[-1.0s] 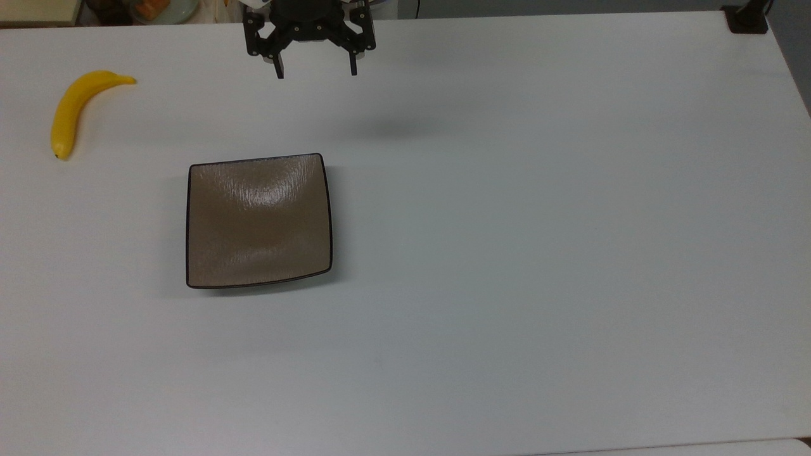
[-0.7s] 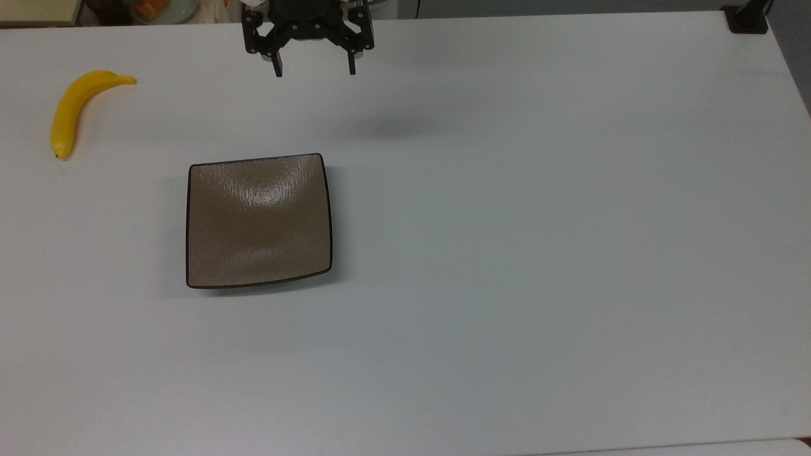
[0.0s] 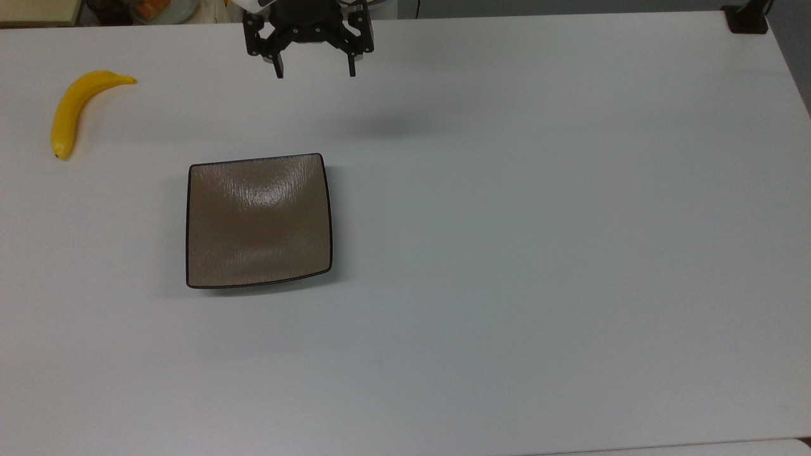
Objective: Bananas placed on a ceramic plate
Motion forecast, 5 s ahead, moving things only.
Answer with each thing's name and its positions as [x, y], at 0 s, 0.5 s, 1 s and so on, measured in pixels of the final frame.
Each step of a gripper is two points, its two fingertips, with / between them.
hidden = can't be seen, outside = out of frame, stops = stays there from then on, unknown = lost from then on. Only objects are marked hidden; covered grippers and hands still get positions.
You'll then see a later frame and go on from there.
yellow banana: [79, 104] [79, 104] [79, 104] [79, 104] [79, 104] [79, 104] [79, 104] [78, 104] [71, 105] [63, 109] [81, 127]
gripper: [284, 72]/[349, 70] [249, 76]/[315, 78] [181, 84]/[242, 94] [103, 78]/[160, 94] [73, 72]/[127, 91] [37, 69]/[90, 92] [43, 79]/[94, 100] [47, 90]/[94, 109] [64, 100]/[79, 107] [50, 103]/[65, 111] [69, 123]/[82, 130]

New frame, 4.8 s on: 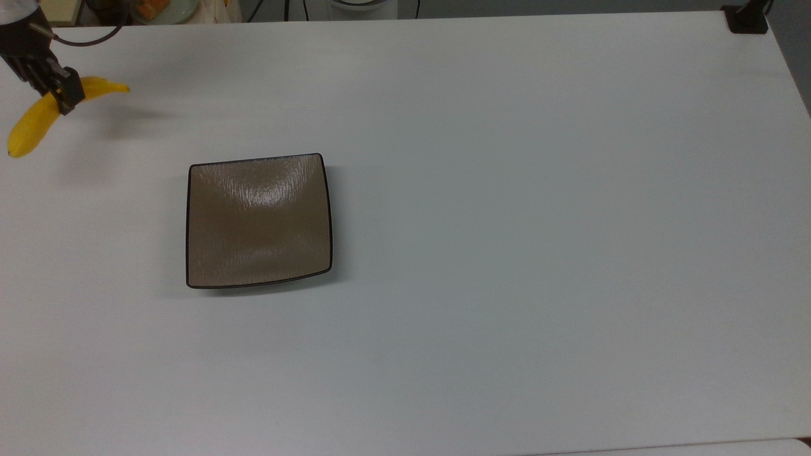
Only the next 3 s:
yellow banana: [56, 109] [133, 164] [197, 199] [244, 226] stops
gripper: [57, 107]/[71, 115] [140, 164]/[153, 171] [221, 195]/[244, 207] [225, 193]/[267, 213] [243, 134]/[300, 147] [281, 87]/[345, 92] [280, 69]/[344, 74]

